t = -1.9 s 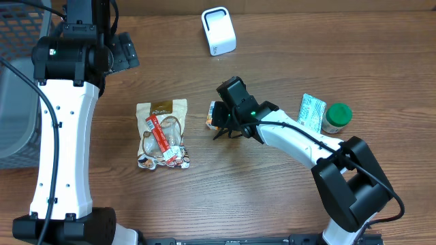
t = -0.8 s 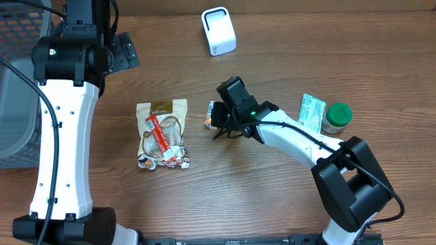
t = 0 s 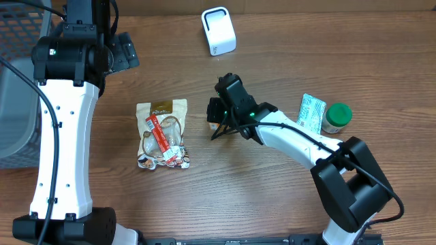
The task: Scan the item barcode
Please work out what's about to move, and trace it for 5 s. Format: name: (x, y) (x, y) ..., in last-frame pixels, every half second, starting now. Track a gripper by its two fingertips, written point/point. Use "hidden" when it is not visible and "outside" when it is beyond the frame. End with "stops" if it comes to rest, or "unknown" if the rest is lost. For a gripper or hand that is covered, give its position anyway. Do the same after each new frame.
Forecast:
small orange tissue pack: (215, 116) (216, 116) (212, 116) (201, 115) (200, 115) (196, 116) (195, 116) (195, 116) (197, 115) (212, 107) (232, 84)
robot's right gripper: (210, 108)/(212, 108) (230, 104)/(233, 105) (213, 117)/(217, 118) (211, 114)/(217, 115) (210, 113)/(216, 114) (204, 116)/(211, 117) (202, 114)/(210, 115) (199, 117)/(207, 119) (202, 118)/(204, 118) (218, 106)/(218, 106) (243, 98)/(243, 98)

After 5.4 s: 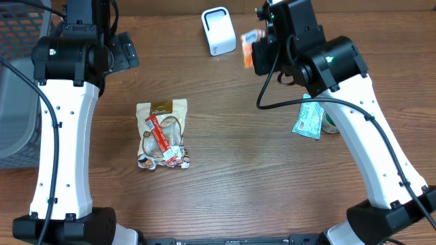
small orange tissue pack: (254, 48) (242, 15) hidden hidden (219, 13) (220, 14) (246, 50) (274, 88) (297, 122) (288, 125) (284, 127)
robot's right gripper: (262, 49)/(262, 49) (244, 12)/(244, 12) (235, 9)/(235, 9) (228, 18)/(228, 18) (225, 14)/(225, 14) (225, 18)/(225, 18) (235, 16)/(235, 16) (294, 92)/(294, 92) (299, 117)/(305, 117) (286, 110)/(312, 115) (219, 102)/(248, 100)

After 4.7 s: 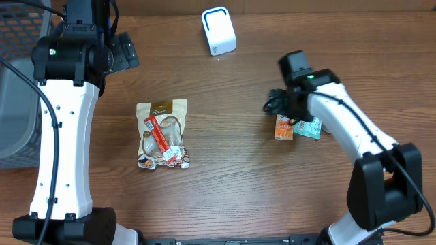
red stick sachet: (160, 138) (160, 138) (160, 138) (160, 138) (159, 138) (167, 131) hidden (219, 116) (212, 80) (220, 34) (230, 18)
robot's right gripper: (268, 109)/(294, 113) (196, 118)/(225, 112) (184, 137)/(210, 128) (172, 142)/(182, 137) (167, 156)/(177, 150) (173, 152)/(174, 152) (200, 138)/(200, 138) (225, 135)/(225, 135) (219, 101)/(219, 101) (229, 49)/(229, 49) (249, 33)/(249, 33)

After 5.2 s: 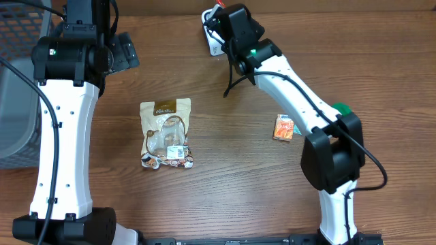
small orange tissue pack: (284, 127) (284, 127) (284, 127) (284, 127) (284, 127) (282, 127) (275, 127) stops
red stick sachet: (230, 16) (229, 29) (233, 30) hidden hidden (298, 100) (292, 118) stops
robot's right gripper: (243, 29)/(243, 29) (244, 41)/(244, 41) (244, 42)/(244, 42) (250, 44)/(250, 44) (296, 83)/(296, 83) (294, 117)/(312, 116) (248, 121)/(274, 123) (203, 147)/(232, 138) stops

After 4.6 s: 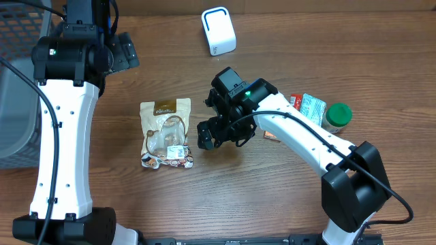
beige snack pouch with clear window: (166, 133) (166, 133) (166, 133) (166, 133) (166, 133) (166, 133) (166, 133) (166, 133) (174, 132) (182, 131) (182, 129)
robot's left gripper: (83, 67)/(124, 54) (83, 67)/(124, 54) (83, 67)/(124, 54) (83, 67)/(124, 54) (84, 44)/(125, 28) (119, 78)/(140, 72) (138, 127)/(138, 127) (141, 150)/(143, 150) (165, 159)/(167, 159) (159, 142)/(163, 141) (158, 120)/(159, 120)
robot's right gripper: (201, 146)/(229, 138) (201, 146)/(229, 138) (201, 146)/(229, 138) (198, 142)/(226, 133) (193, 134)/(220, 126) (197, 132)/(227, 131) (201, 134)/(230, 134) stops

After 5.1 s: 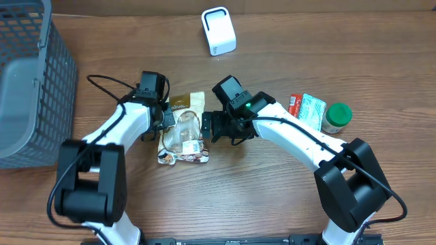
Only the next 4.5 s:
beige snack pouch with clear window: (182, 129) (198, 135) (204, 138) (204, 138) (206, 138) stops
robot's left gripper: (161, 122)/(161, 122) (186, 120)/(188, 120) (193, 109)/(197, 109) (168, 136)/(175, 135) (162, 155)/(178, 151) (167, 151)/(182, 147) (163, 147)/(181, 142) (168, 138)/(190, 133) (169, 144)/(190, 138) (170, 148)/(189, 142)
robot's right gripper: (204, 132)/(234, 132) (215, 126)/(245, 128) (219, 126)/(249, 128) (215, 119)/(244, 118) (210, 120)/(239, 116) (210, 141)/(239, 138) (213, 129)/(243, 128) (214, 122)/(243, 118) (216, 127)/(244, 123) (217, 131)/(245, 128)

